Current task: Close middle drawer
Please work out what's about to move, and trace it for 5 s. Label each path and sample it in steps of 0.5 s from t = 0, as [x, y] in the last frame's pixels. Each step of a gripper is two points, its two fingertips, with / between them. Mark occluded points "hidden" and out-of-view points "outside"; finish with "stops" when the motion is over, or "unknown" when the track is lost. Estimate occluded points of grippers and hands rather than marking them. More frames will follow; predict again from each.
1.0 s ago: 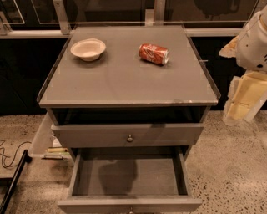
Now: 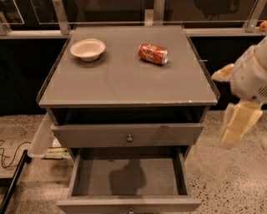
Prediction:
robot gripper: [212, 77]/[226, 145] [207, 110]/[216, 155] [201, 142]/[205, 166] [194, 166]/[196, 175] [186, 173]/[188, 182] [177, 184]/[178, 190] [175, 191]/[176, 196] [172, 197]/[173, 202] [169, 202]/[170, 207] [166, 206]/[167, 211] [163, 209]/[164, 212]

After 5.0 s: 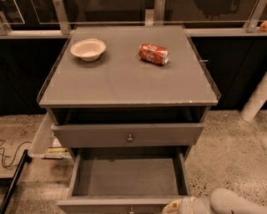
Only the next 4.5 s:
gray wooden drawer with knob: [130, 180] [130, 180] [130, 180] [130, 176] [130, 166] [130, 160] [130, 155] [130, 153] [130, 151] [130, 148]
robot gripper: [163, 209]/[164, 212] [163, 208]/[165, 212] [163, 208]/[166, 212] [165, 202]/[168, 212] [168, 188]/[173, 212] [163, 181]/[166, 207] [161, 180]/[162, 185] [163, 172]/[163, 192] [165, 165]/[164, 199] [161, 163]/[162, 195]

